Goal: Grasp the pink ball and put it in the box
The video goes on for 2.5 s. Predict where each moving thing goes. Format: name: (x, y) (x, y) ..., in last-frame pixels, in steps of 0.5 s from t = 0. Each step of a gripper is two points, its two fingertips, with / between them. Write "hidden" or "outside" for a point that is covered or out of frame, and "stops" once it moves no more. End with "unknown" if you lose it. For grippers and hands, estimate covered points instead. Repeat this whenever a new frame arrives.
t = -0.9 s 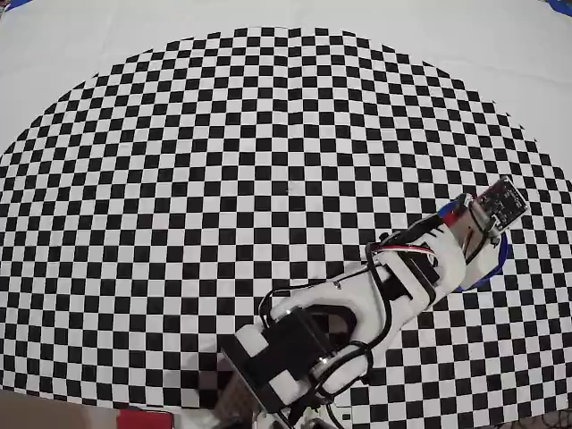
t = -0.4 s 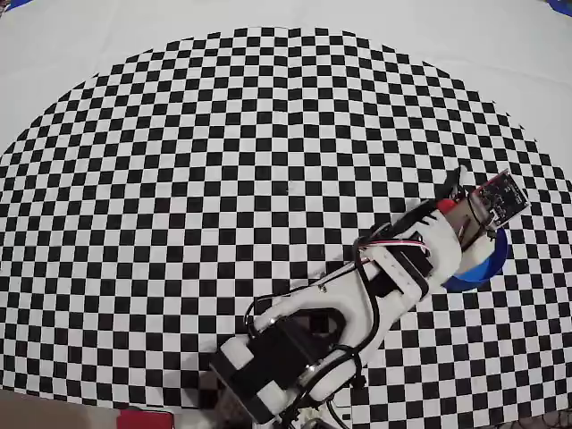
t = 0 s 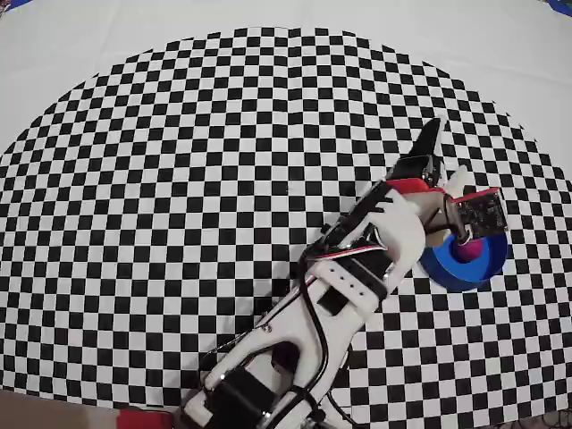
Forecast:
gripper: (486, 129)/(466, 97) (377, 104)/(377, 103) (308, 143)/(308, 142) (280, 178)/(280, 178) (278, 191)/(278, 191) (277, 191)/(277, 191)

